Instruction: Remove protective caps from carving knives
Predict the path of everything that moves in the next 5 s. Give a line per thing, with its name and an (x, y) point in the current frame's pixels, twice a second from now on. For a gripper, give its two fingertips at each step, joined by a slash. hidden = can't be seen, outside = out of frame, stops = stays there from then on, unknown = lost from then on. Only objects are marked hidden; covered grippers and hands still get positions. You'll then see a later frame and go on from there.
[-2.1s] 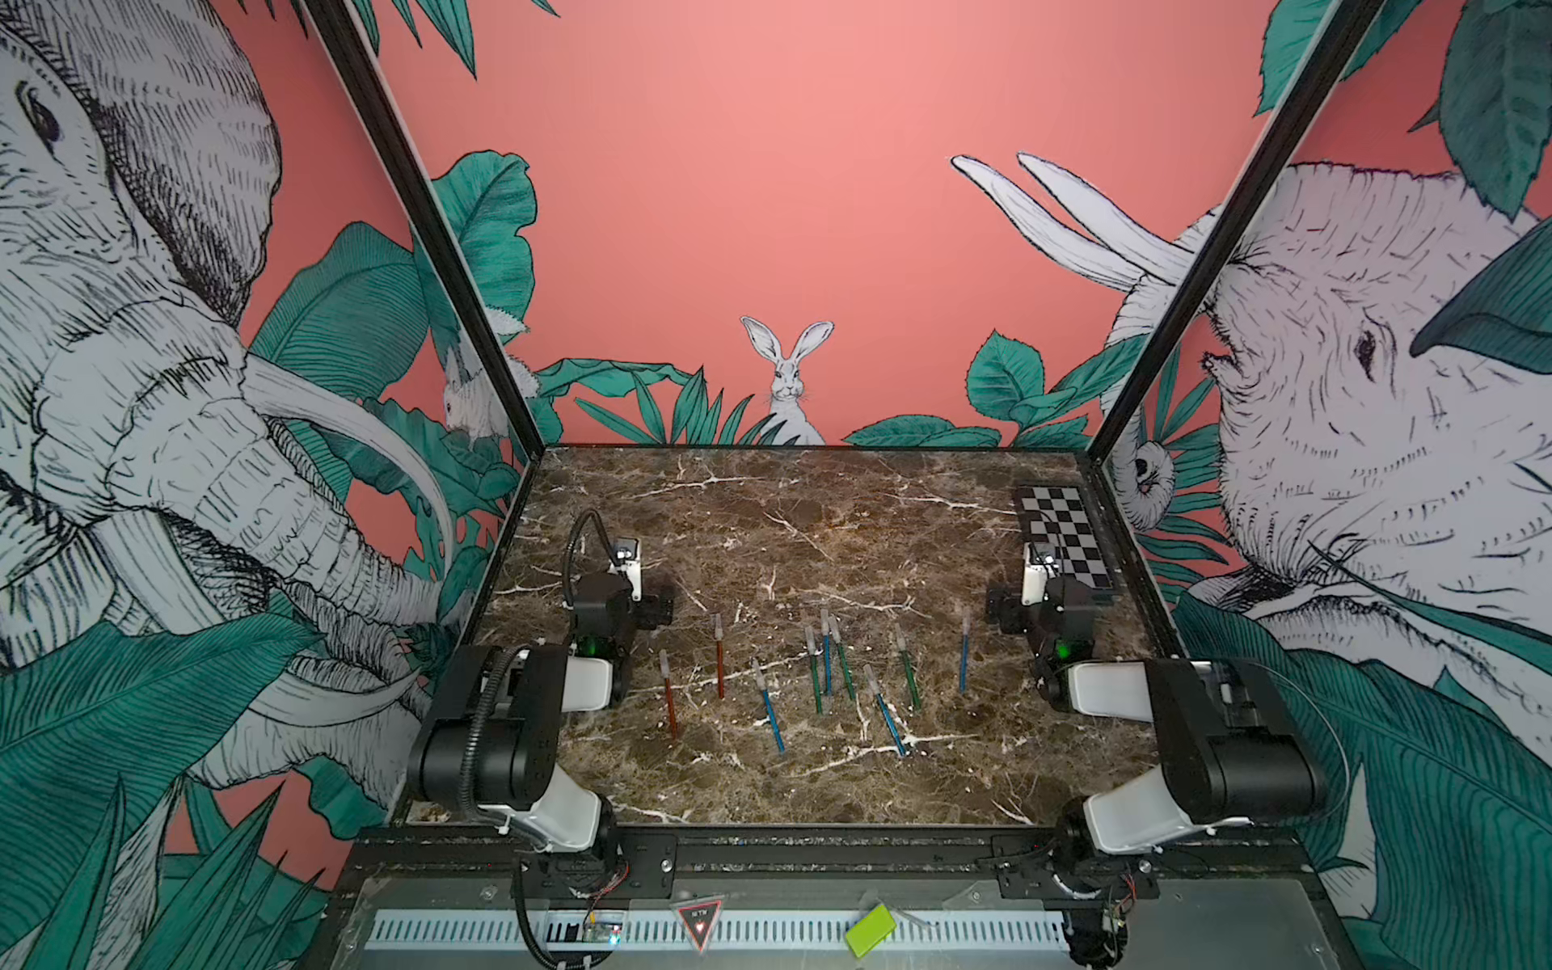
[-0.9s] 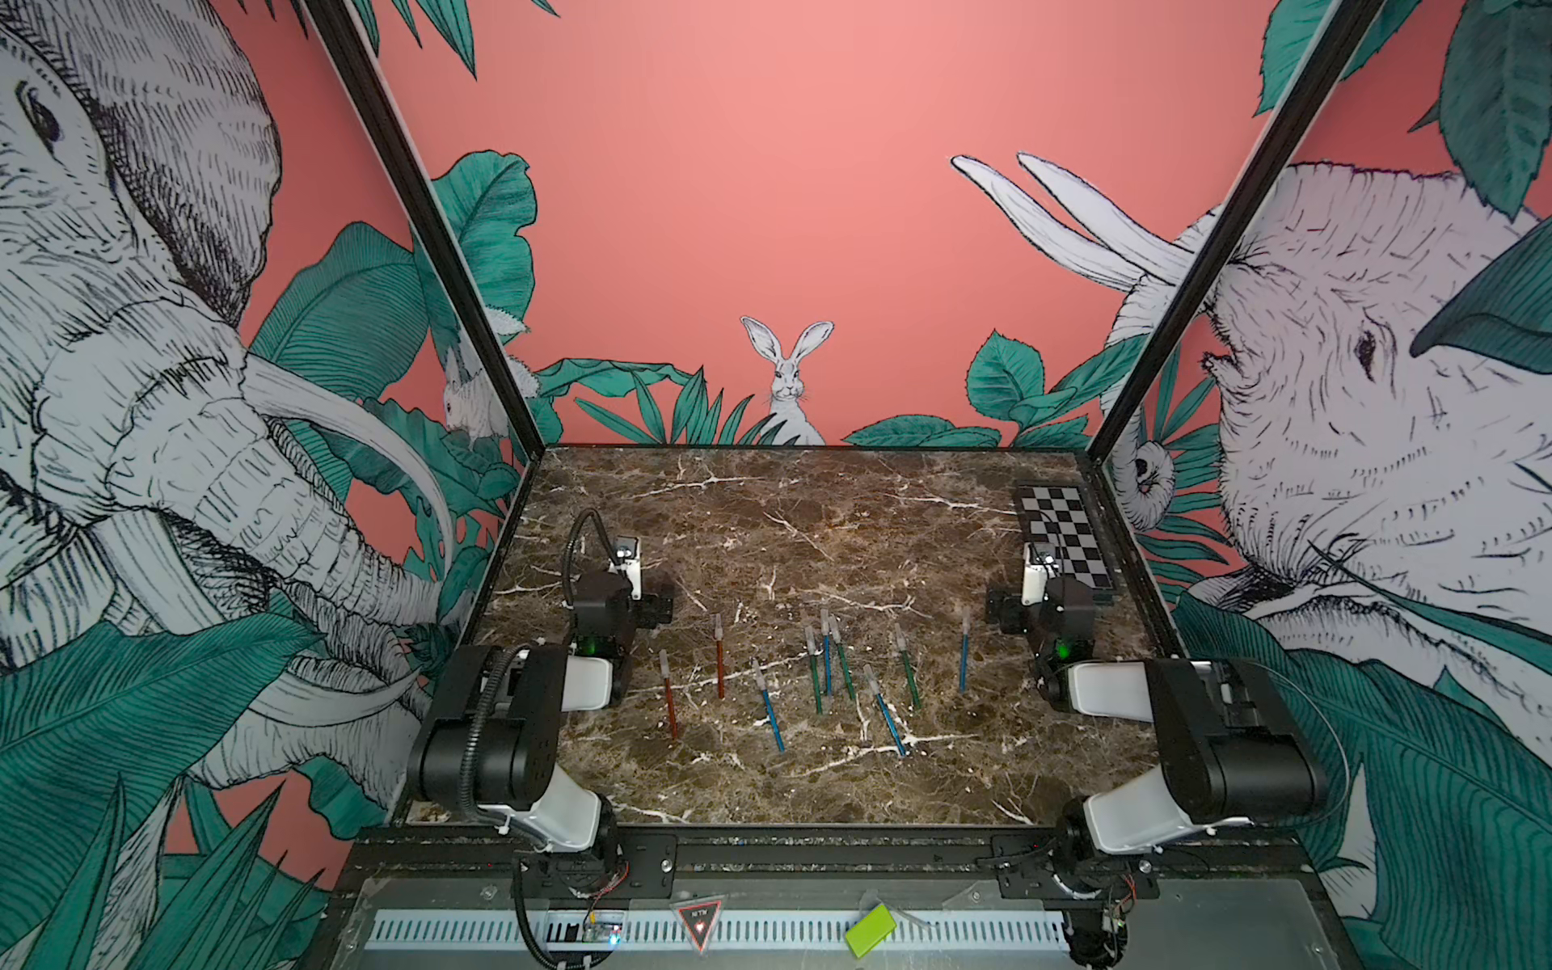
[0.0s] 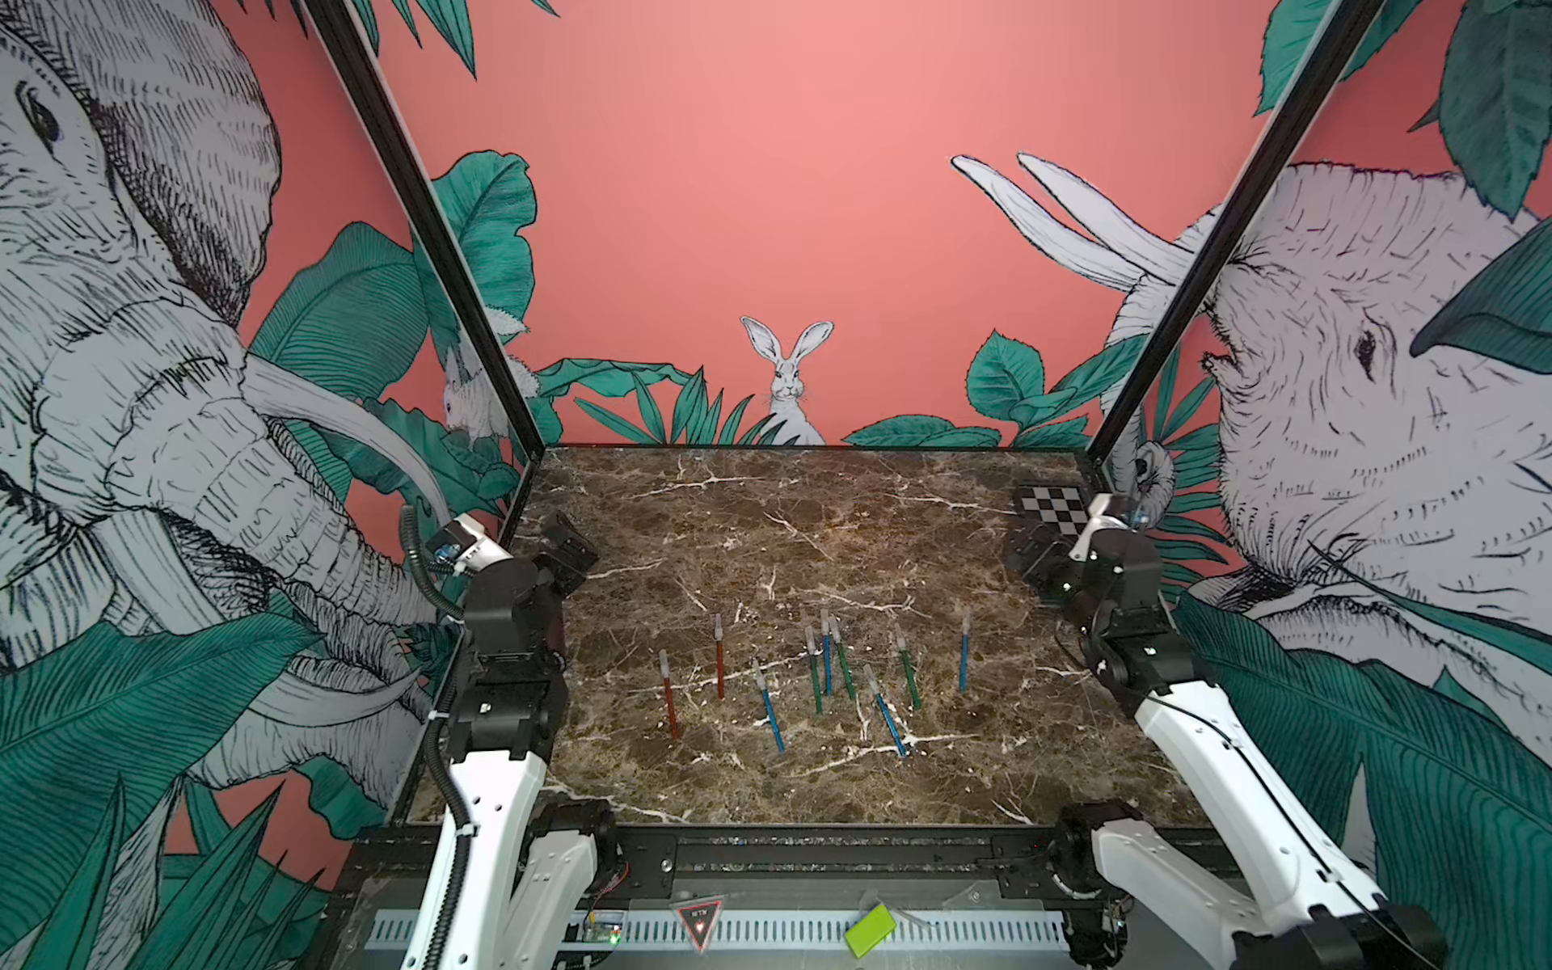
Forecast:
robot's left gripper: (510, 560)/(564, 515) (572, 651)/(630, 615) (611, 673)/(665, 652) (627, 678)/(670, 665) (641, 672)/(674, 661) (648, 669)/(676, 659) (654, 669)/(675, 662) (655, 670)/(674, 664) (660, 670)/(671, 666) (660, 671)/(666, 669) (675, 655)/(681, 652)
robot's right gripper: (1008, 523)/(1058, 552) (907, 622)/(969, 614) (860, 695)/(919, 659) (833, 718)/(888, 675) (814, 733)/(867, 685) (786, 753)/(836, 697) (779, 763)/(828, 705) (773, 771)/(821, 711) (769, 774)/(817, 713) (762, 783)/(808, 720) (716, 790)/(752, 727)

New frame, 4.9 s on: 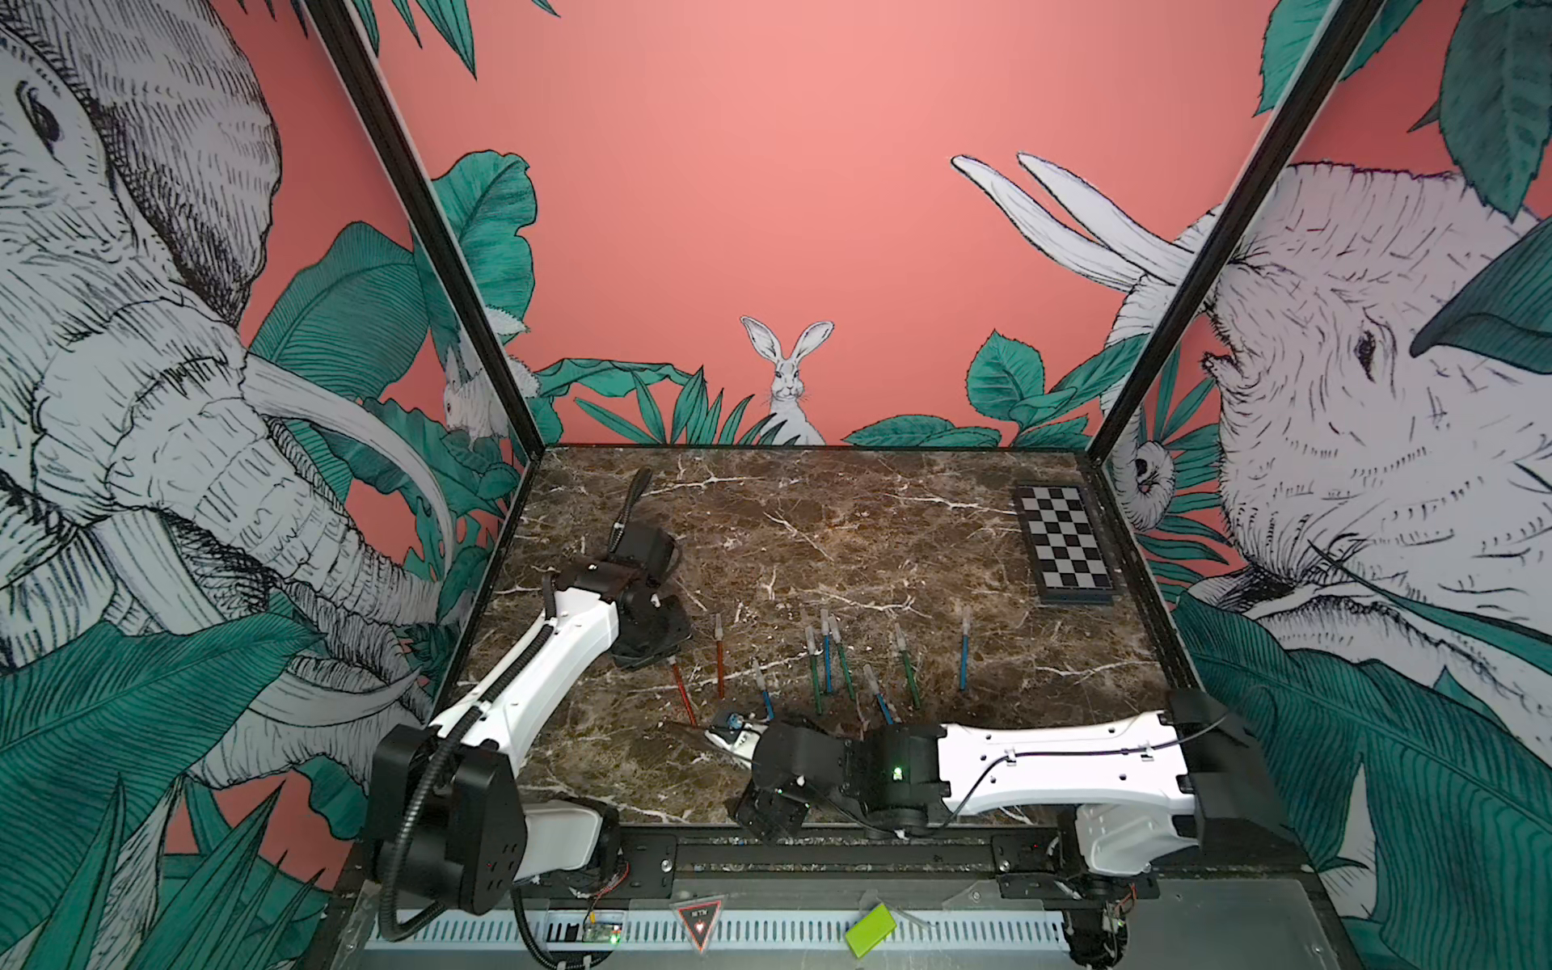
red carving knife: (681, 689) (694, 703) (706, 714) (715, 720) (715, 720) (718, 723) (723, 731) (729, 738) (732, 719) hidden hidden
robot's left gripper: (669, 653)/(676, 650) (683, 671)/(689, 668) (694, 676)/(700, 673) (698, 674)/(704, 671) (699, 674)/(705, 671) (696, 673)/(702, 670) (688, 656)/(695, 653) (674, 623)/(681, 619) (635, 581)/(642, 578) (570, 621)/(578, 618) (557, 626)/(565, 623)
robot's right gripper: (726, 803)/(763, 735) (702, 752)/(733, 715) (701, 731)/(722, 717) (699, 732)/(714, 724) (700, 729)/(712, 722) (706, 721)/(708, 720) (696, 711)/(698, 711) (704, 726)/(706, 726) (735, 749)/(737, 748) (700, 655)/(703, 656) (682, 622)/(685, 623)

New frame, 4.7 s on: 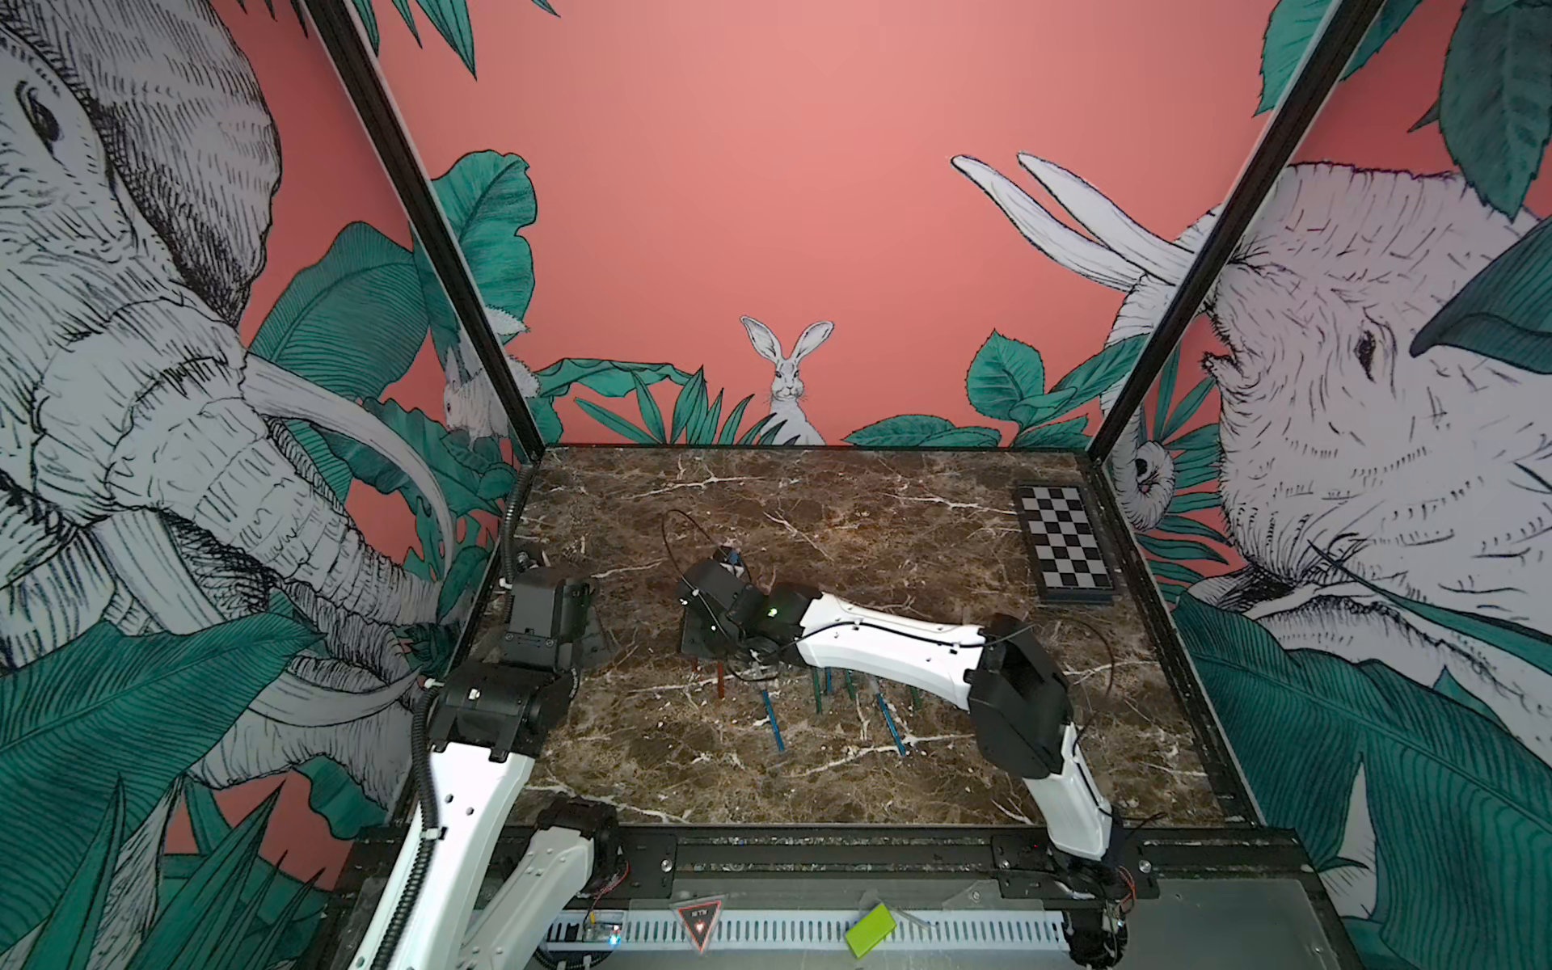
robot's left gripper: (559, 625)/(567, 622) (558, 626)/(566, 624) (561, 626)/(569, 623) (563, 623)/(571, 621) (564, 623)/(572, 621) (564, 623)/(572, 621) (566, 623)/(574, 621) (633, 601)/(640, 601) (795, 542)/(801, 544) (869, 562)/(875, 563) (862, 574)/(868, 575)
robot's right gripper: (690, 634)/(693, 635) (672, 622)/(675, 622) (673, 620)/(676, 620) (673, 620)/(680, 621) (672, 619)/(680, 620) (666, 615)/(680, 619) (674, 587)/(699, 595) (804, 511)/(862, 525) (1001, 593)/(1066, 606) (1035, 645)/(1105, 655) (1031, 659)/(1101, 666)

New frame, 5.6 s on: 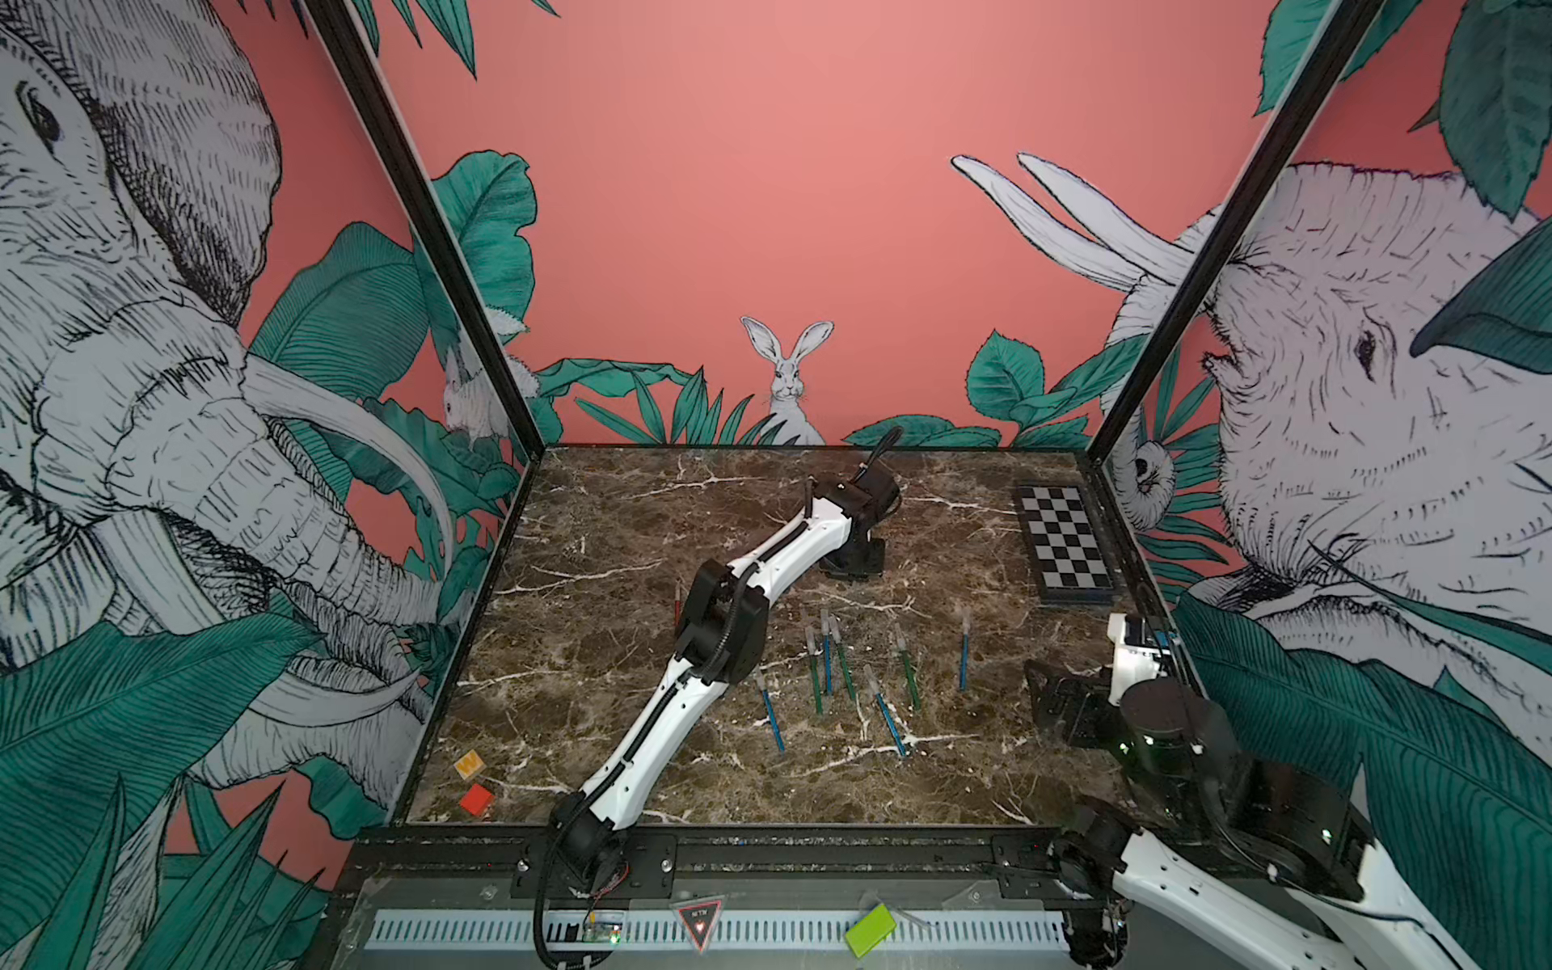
red carving knife: hidden hidden (720, 660) (720, 660) (720, 660) (720, 660) (720, 660) (725, 650) (754, 667) (762, 671) (770, 676)
translucent knife cap: hidden hidden (718, 626) hidden hidden hidden hidden (732, 611) (759, 626) (767, 631) (774, 637)
robot's left gripper: (856, 579)/(863, 580) (848, 576)/(865, 577) (797, 503)/(835, 503) (715, 647)/(754, 645) (716, 673)/(738, 672) (713, 674)/(726, 673) (717, 672)/(721, 672) (723, 660)/(726, 660) (753, 681)/(757, 681) (769, 684)/(773, 684) (771, 683)/(774, 683)
robot's right gripper: (1025, 664)/(1094, 671) (1024, 663)/(1093, 670) (1015, 661)/(1084, 667) (985, 664)/(1056, 666) (966, 665)/(1035, 665) (958, 668)/(1026, 666) (951, 668)/(1018, 667) (884, 678)/(940, 683) (795, 623)/(823, 628) (765, 622)/(784, 625) (767, 626)/(782, 628)

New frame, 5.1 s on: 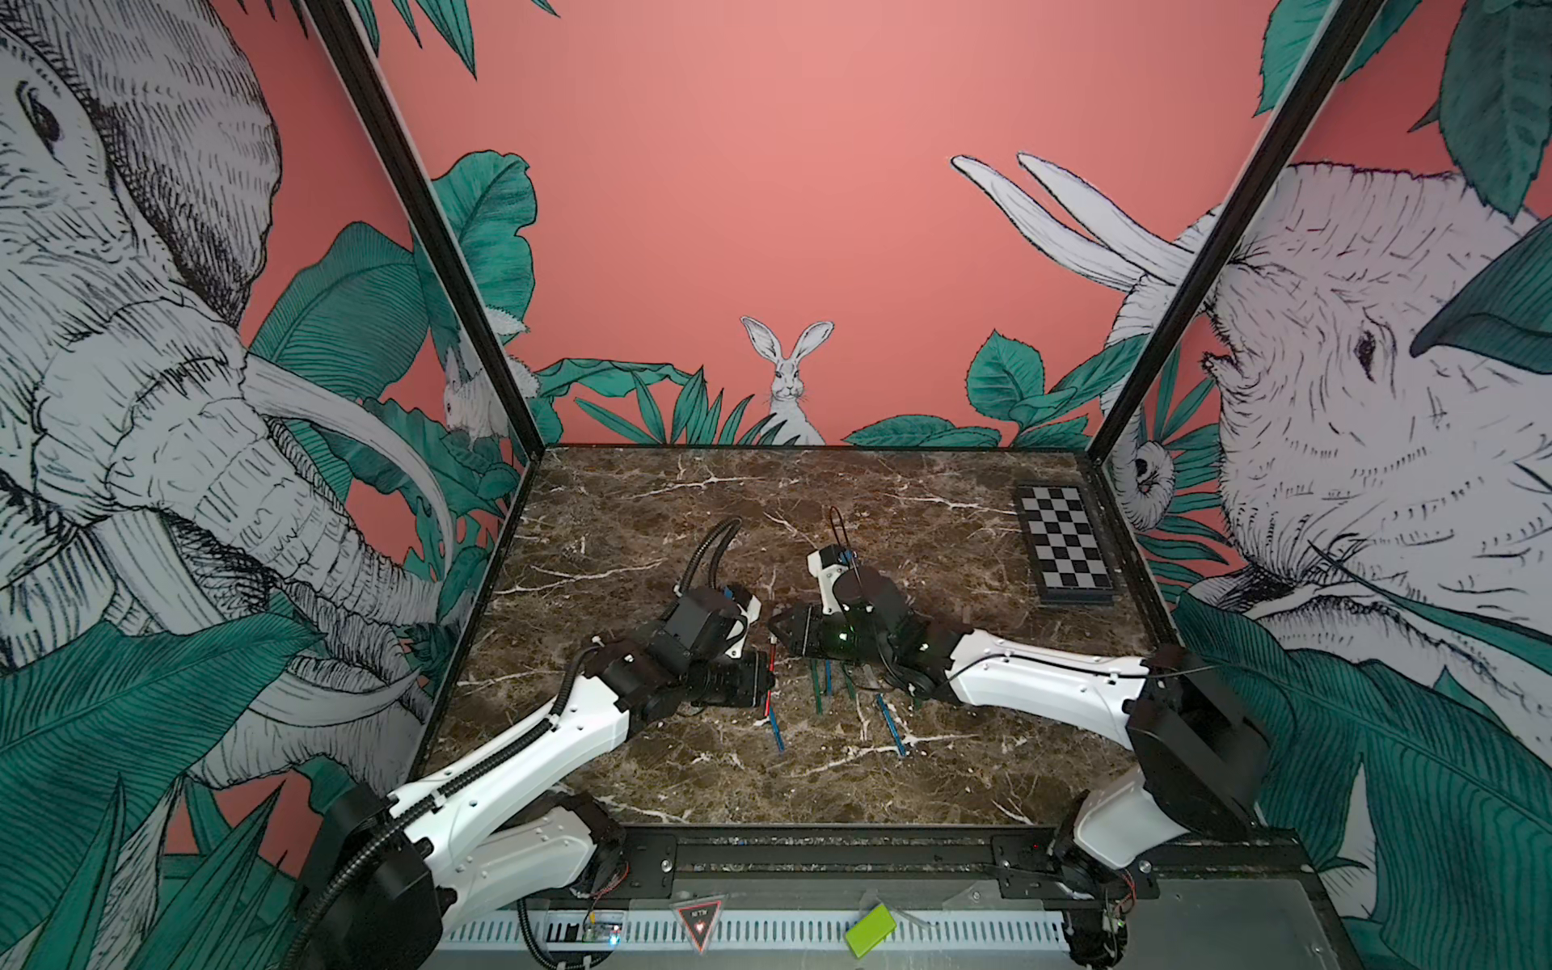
red carving knife: (771, 677) (775, 675) (778, 674) (783, 669) (788, 672) (791, 674) (791, 681) (774, 696) (679, 630) (659, 615) (639, 600)
robot's left gripper: (772, 683)/(775, 683) (774, 686)/(778, 686) (772, 683)/(786, 684) (782, 680)/(788, 681) (782, 686)/(797, 686) (794, 686)/(797, 686) (794, 690)/(797, 690) (775, 712)/(779, 712) (677, 638)/(681, 638) (618, 612)/(622, 612) (634, 617)/(638, 618)
robot's right gripper: (767, 626)/(781, 628) (766, 626)/(769, 626) (771, 623)/(776, 624) (780, 625)/(784, 626) (784, 621)/(788, 623) (783, 620)/(788, 622) (788, 617)/(793, 618) (801, 575)/(806, 576) (834, 603)/(839, 603) (864, 640)/(869, 640) (885, 649)/(890, 648)

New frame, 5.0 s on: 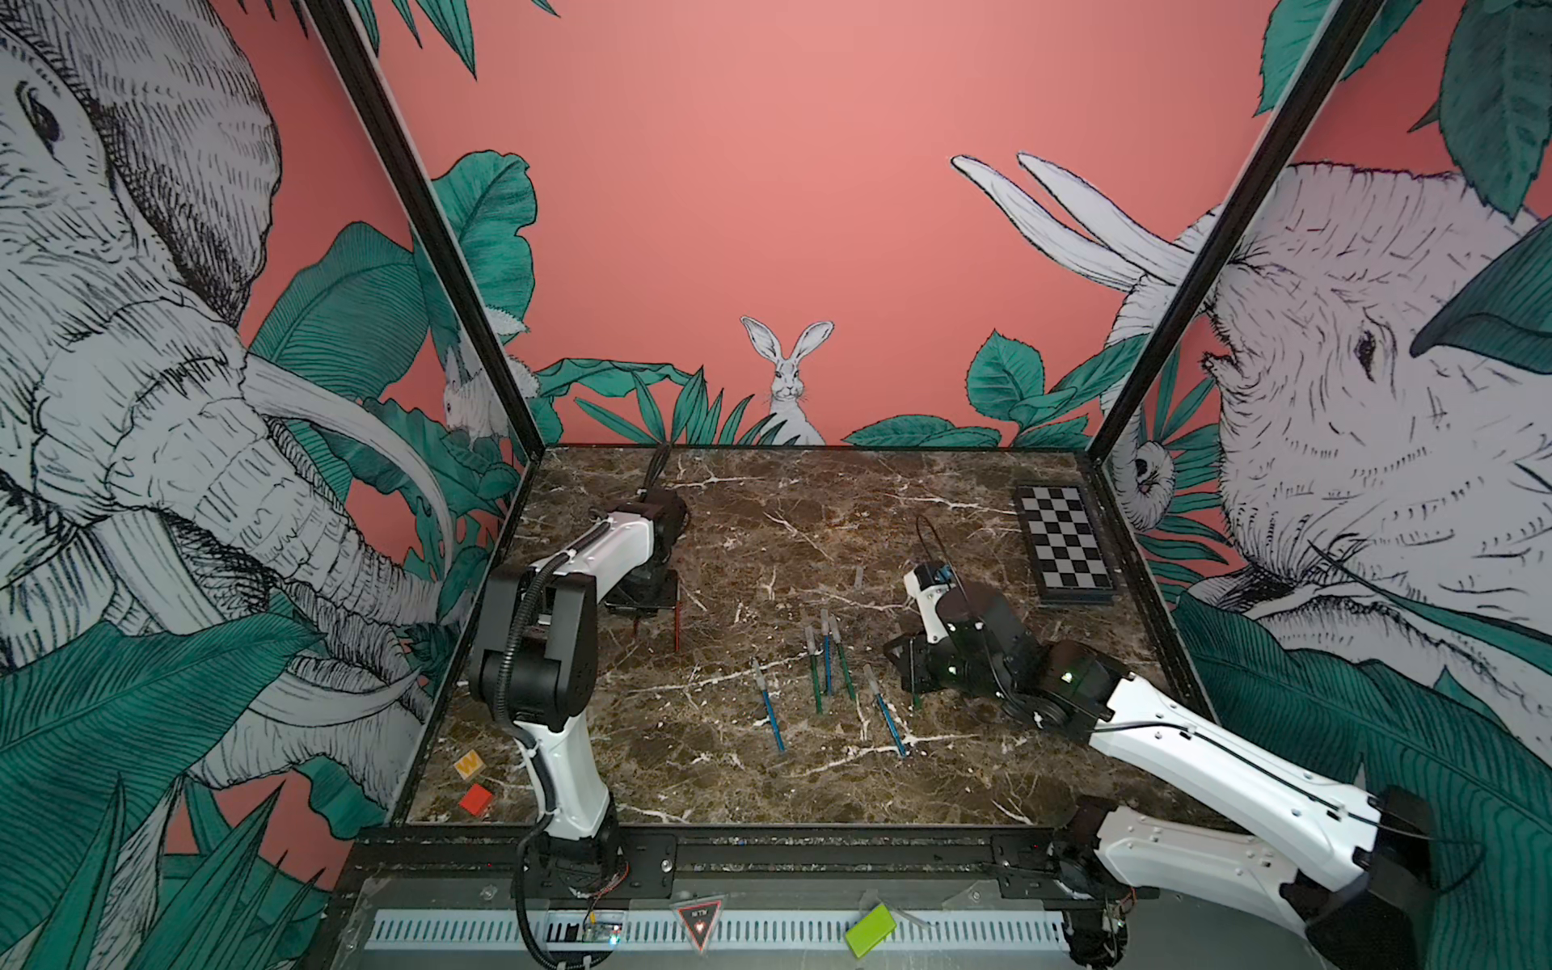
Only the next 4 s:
robot's left gripper: (635, 617)/(639, 617) (654, 628)/(658, 629) (660, 627)/(664, 628) (661, 627)/(665, 628) (661, 628)/(665, 628) (660, 628)/(665, 628) (656, 628)/(666, 628) (657, 626)/(672, 626) (640, 557)/(677, 557)
robot's right gripper: (885, 649)/(891, 648) (888, 650)/(893, 650) (893, 651)/(898, 650) (894, 652)/(900, 651) (896, 653)/(901, 652) (898, 651)/(904, 650) (900, 652)/(905, 651) (902, 652)/(908, 652) (909, 629)/(915, 628)

